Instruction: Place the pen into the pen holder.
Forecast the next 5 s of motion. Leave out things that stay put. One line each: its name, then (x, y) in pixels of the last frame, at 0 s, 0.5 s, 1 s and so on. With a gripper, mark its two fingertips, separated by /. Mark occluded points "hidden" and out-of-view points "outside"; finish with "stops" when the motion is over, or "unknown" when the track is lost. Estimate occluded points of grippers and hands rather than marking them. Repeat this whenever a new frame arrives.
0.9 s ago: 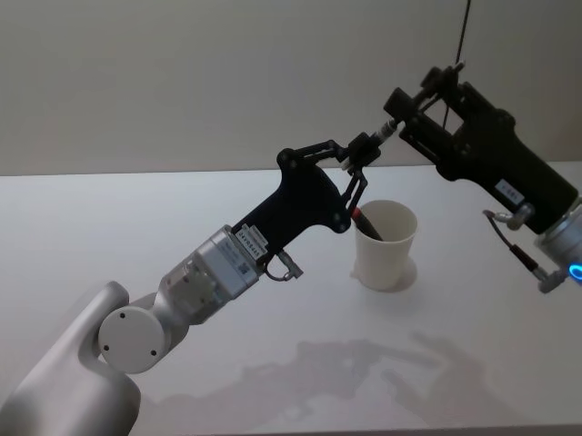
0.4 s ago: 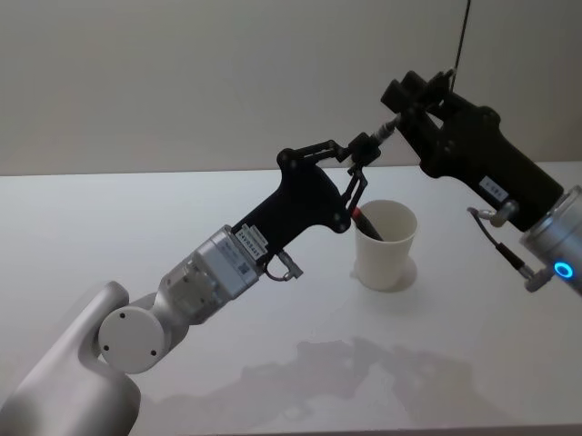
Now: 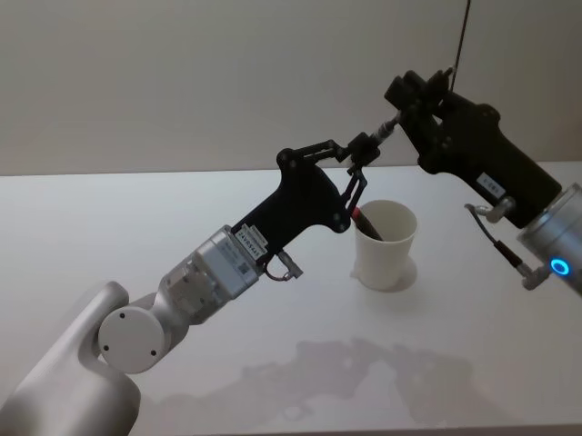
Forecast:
black pen: (389, 127) (389, 124) (393, 121) (412, 119) (432, 117) (442, 128) (434, 158) (414, 191) (404, 226) (393, 228) (382, 230)
left gripper: (366, 136)/(376, 150) (363, 127)/(387, 156) (352, 113)/(398, 169) (349, 111)/(400, 172) (347, 109)/(401, 175) stops
right gripper: (396, 92)/(408, 80) (394, 89)/(406, 78) (397, 86)/(410, 75) (416, 86)/(429, 76) (435, 86)/(448, 77) (443, 98)/(456, 91) (433, 130)/(445, 125) (408, 156)/(422, 151) (387, 168)/(412, 160) (378, 173)/(415, 160) (369, 179)/(418, 161)

